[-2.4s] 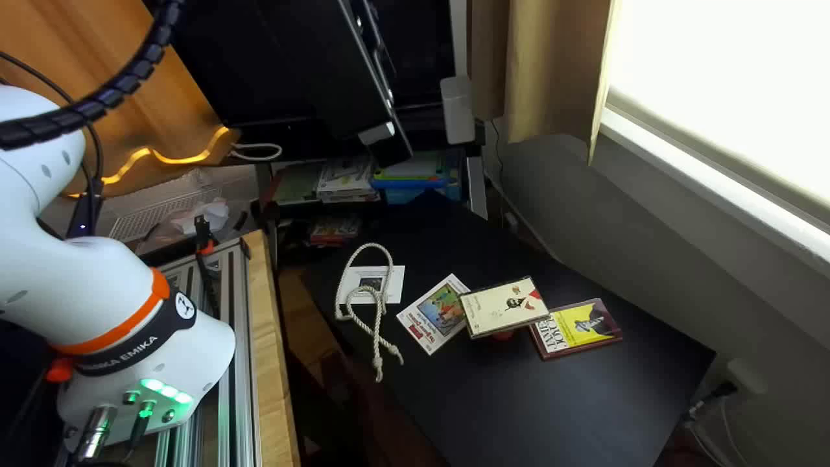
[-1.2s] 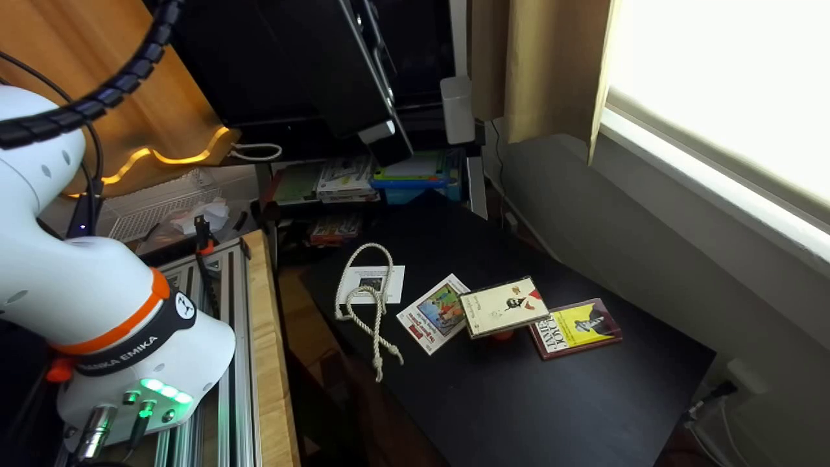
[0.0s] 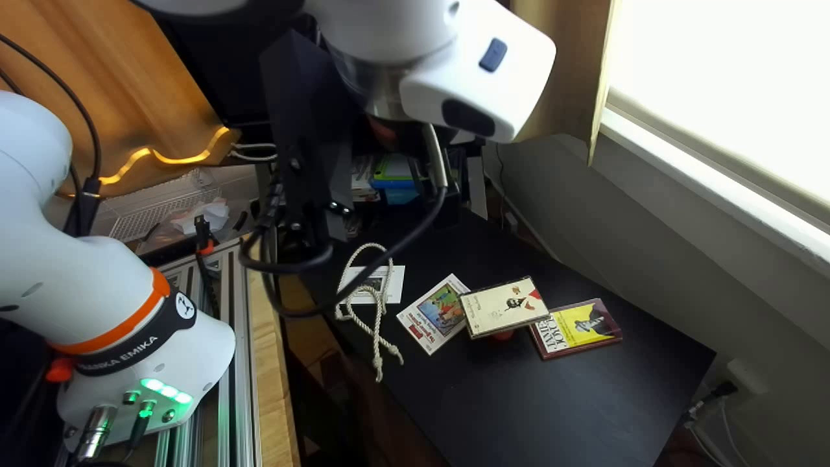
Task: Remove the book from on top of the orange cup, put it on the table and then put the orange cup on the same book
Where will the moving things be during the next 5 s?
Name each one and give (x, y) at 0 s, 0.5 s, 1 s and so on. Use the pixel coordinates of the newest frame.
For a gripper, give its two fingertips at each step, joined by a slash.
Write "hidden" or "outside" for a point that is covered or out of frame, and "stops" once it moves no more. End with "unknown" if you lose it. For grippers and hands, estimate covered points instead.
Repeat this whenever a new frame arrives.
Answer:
gripper: (439, 217)/(416, 154) (439, 248)/(416, 191) (443, 249)/(421, 192) (470, 305)/(456, 241) (493, 304)/(483, 250) (508, 312)/(498, 264) (513, 315)/(503, 267) (514, 323)/(505, 276) (519, 337)/(513, 292) (518, 341)/(513, 299) (520, 340)/(516, 300)

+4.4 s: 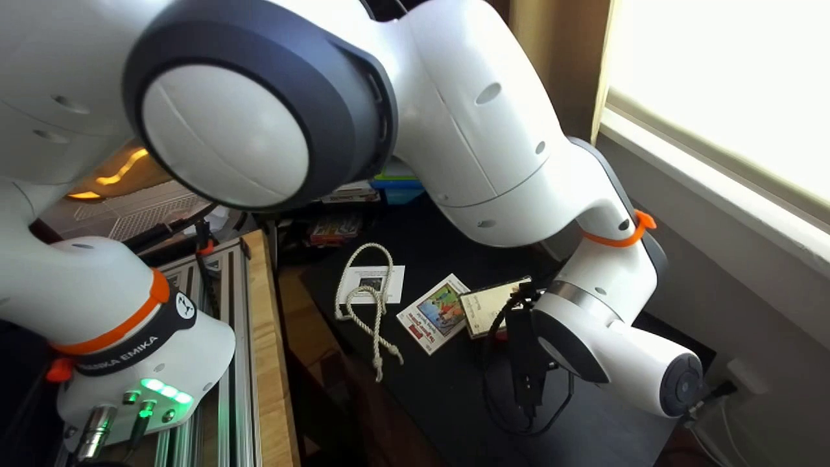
cream book-like cassette case: (503, 307) (503, 307) (503, 306) (503, 298) (503, 289) (503, 286) hidden hidden hidden hidden hidden
gripper: (519, 341)/(513, 298) (519, 340)/(514, 300) (524, 340)/(519, 302) (519, 329)/(517, 309) (518, 313)/(518, 307) (518, 313)/(517, 306) (514, 312)/(513, 305) (506, 320)/(506, 314) (503, 319)/(502, 313) (511, 311)/(511, 305) (525, 288)/(524, 281)

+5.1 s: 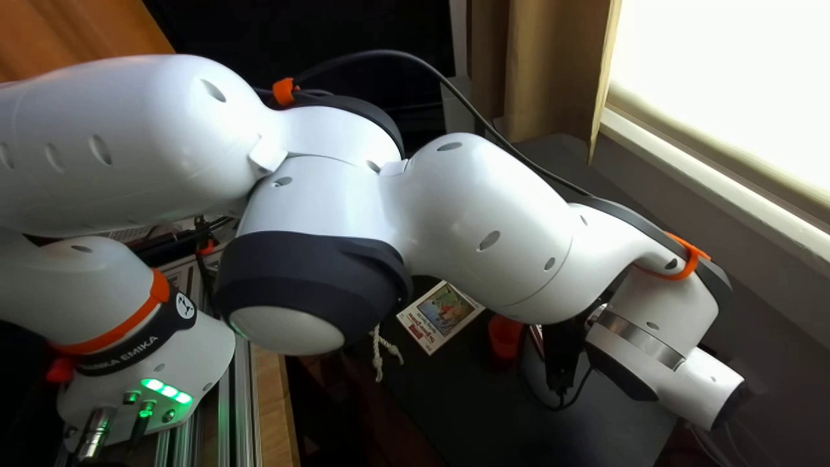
gripper: (526, 288)/(525, 281) (539, 319)/(538, 312) (530, 369)/(529, 361) (510, 397)/(510, 389) (512, 411)/(511, 402) (511, 427)/(509, 409) (522, 455)/(516, 409) (543, 439)/(534, 387) (546, 386)/(534, 338) (534, 373)/(518, 329) (539, 376)/(519, 334)

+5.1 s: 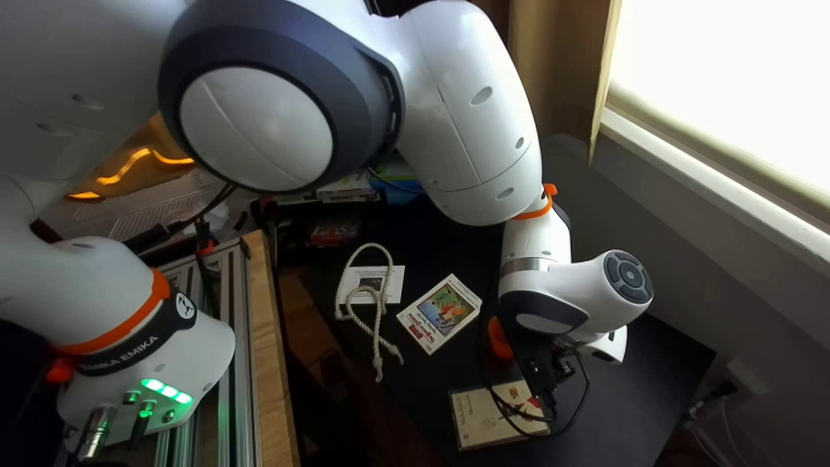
gripper: (540, 372)/(519, 331) (529, 366)/(513, 335) (522, 361)/(518, 353) (526, 357)/(525, 355) (528, 363)/(527, 361) (504, 377)/(503, 375) (503, 402)/(502, 399) (498, 413)/(497, 410) (490, 422)/(489, 420) (496, 439)/(493, 421) (516, 451)/(505, 402)

